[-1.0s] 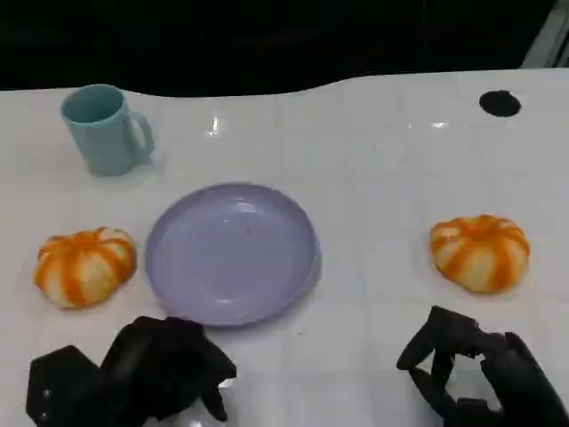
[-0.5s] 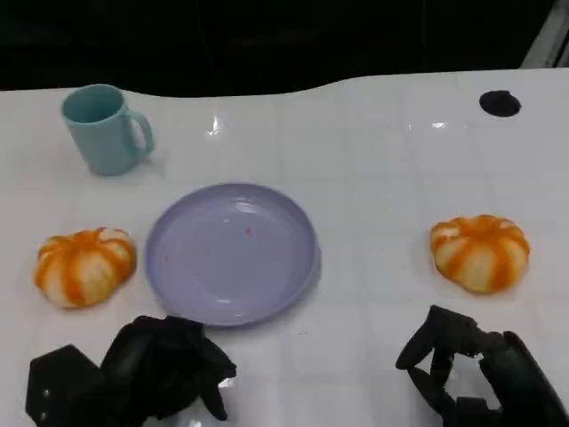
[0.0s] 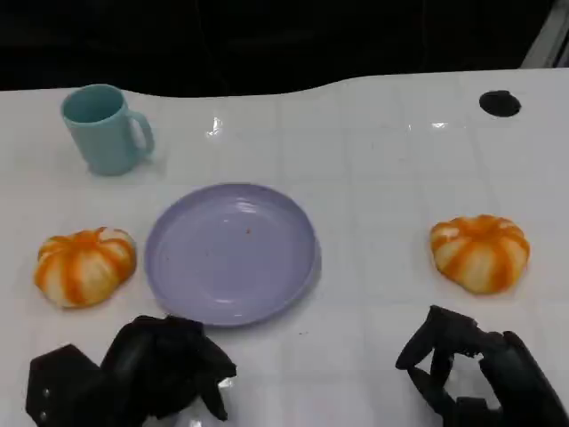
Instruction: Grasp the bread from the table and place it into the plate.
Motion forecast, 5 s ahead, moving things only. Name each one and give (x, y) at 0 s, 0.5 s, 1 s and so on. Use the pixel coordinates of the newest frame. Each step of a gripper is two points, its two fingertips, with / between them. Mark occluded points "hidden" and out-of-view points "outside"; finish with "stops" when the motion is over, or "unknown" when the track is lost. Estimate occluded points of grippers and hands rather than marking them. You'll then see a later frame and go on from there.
orange striped bread roll: (480, 254) (480, 254) (480, 254) (480, 254) (480, 254) (480, 254) (480, 251) (452, 246) (382, 239) (313, 231) (268, 226)
left gripper: (224, 419)/(235, 374) (226, 418)/(236, 374) (227, 419)/(238, 374) (230, 421)/(241, 375) (232, 422)/(243, 376) (234, 423)/(244, 377) (234, 423)/(244, 377) (234, 423)/(244, 378) (234, 424)/(244, 381) stops
right gripper: (409, 369)/(397, 366) (416, 346)/(393, 320) (430, 328)/(407, 280) (445, 311)/(425, 241) (459, 297)/(441, 211) (463, 297)/(447, 218) (457, 287)/(446, 234) (428, 279)/(418, 242) (365, 275)/(352, 240) (302, 271)/(286, 239) (261, 265)/(240, 232)

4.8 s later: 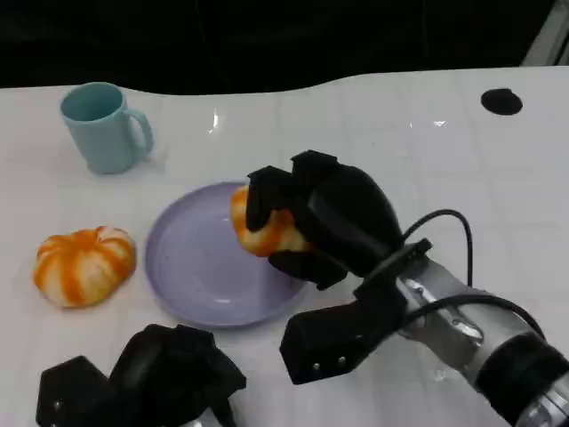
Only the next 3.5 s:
orange striped bread roll: (276, 220) (256, 236) (251, 264) stops
right gripper: (269, 259)/(252, 230) (249, 275)/(223, 235) (237, 281)/(195, 196) (290, 304)/(256, 219) (342, 327)/(317, 242) (393, 339)/(375, 329) (412, 366)/(394, 368) (419, 383)/(401, 384)

